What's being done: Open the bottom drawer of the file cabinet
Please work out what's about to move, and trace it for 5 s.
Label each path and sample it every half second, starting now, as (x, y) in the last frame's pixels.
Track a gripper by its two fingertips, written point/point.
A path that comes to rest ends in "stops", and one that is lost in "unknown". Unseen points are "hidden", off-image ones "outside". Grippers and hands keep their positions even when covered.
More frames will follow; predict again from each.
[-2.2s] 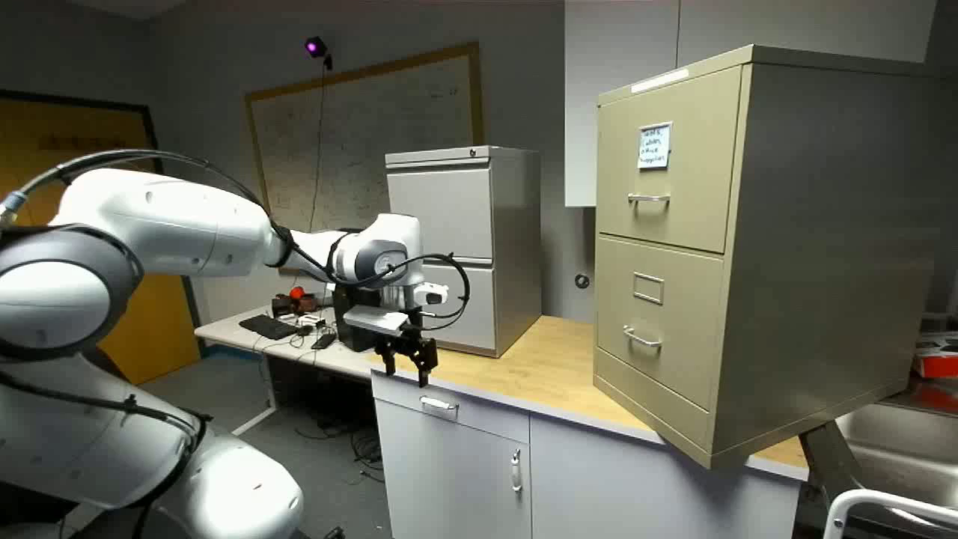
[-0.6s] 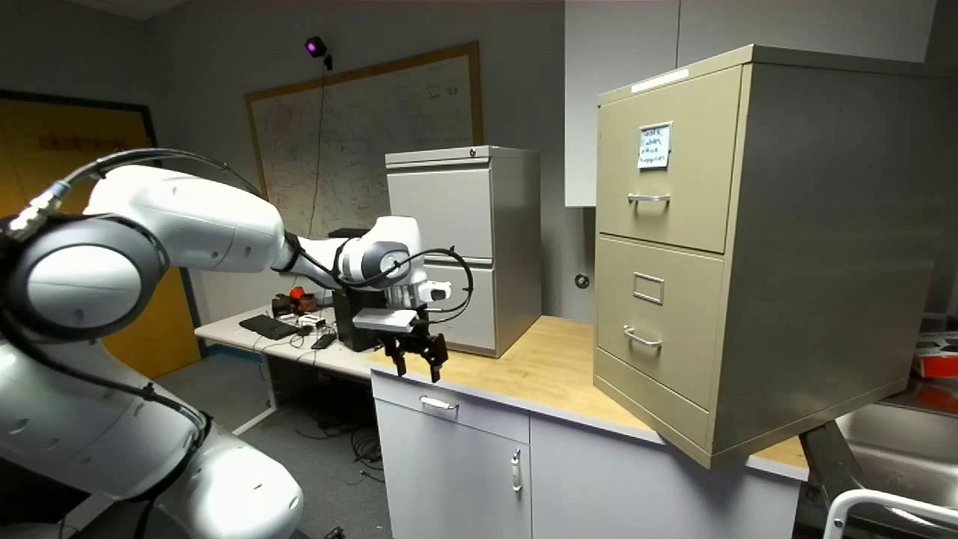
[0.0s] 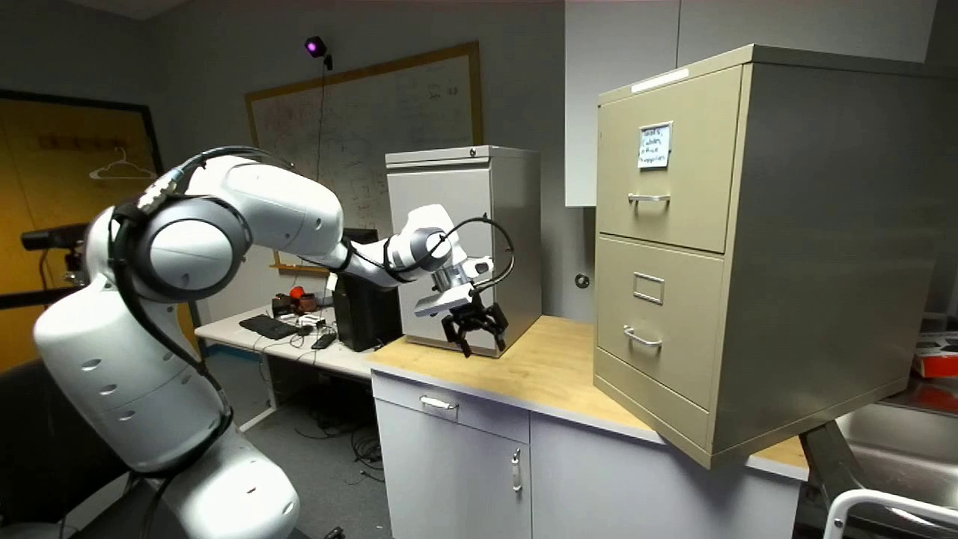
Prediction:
gripper: (503, 350)/(471, 356) (555, 331)/(522, 341) (582, 314)/(550, 328) (587, 320)/(556, 335) (597, 331)/(568, 348) (614, 331)/(585, 349) (631, 319)/(602, 339) (634, 321)/(606, 340) (644, 337)/(615, 356) (649, 342)/(625, 358) (647, 344)/(638, 349)

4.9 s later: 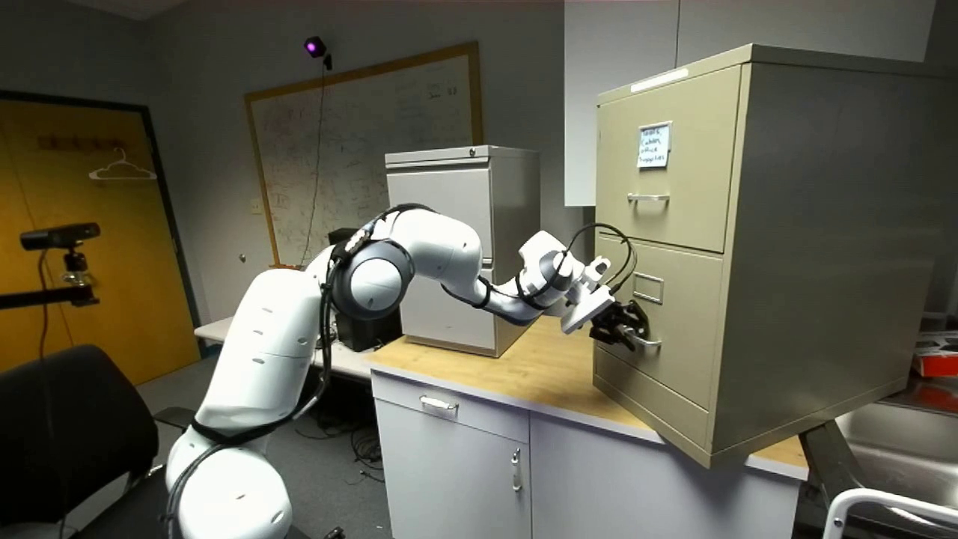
beige file drawer with empty label holder: (656, 319) (656, 319) (653, 319) (646, 322) (635, 327) (624, 333) (613, 338) (602, 343) (596, 346) stops
gripper: (648, 343)/(637, 350) (647, 344)/(640, 348) (643, 344)/(636, 348) (630, 347)/(622, 351) (610, 352)/(602, 356) (580, 358)/(573, 362) (544, 367)/(536, 371) (523, 372)/(515, 376) (516, 373)/(508, 377) (509, 375)/(491, 383) (506, 375)/(469, 389)

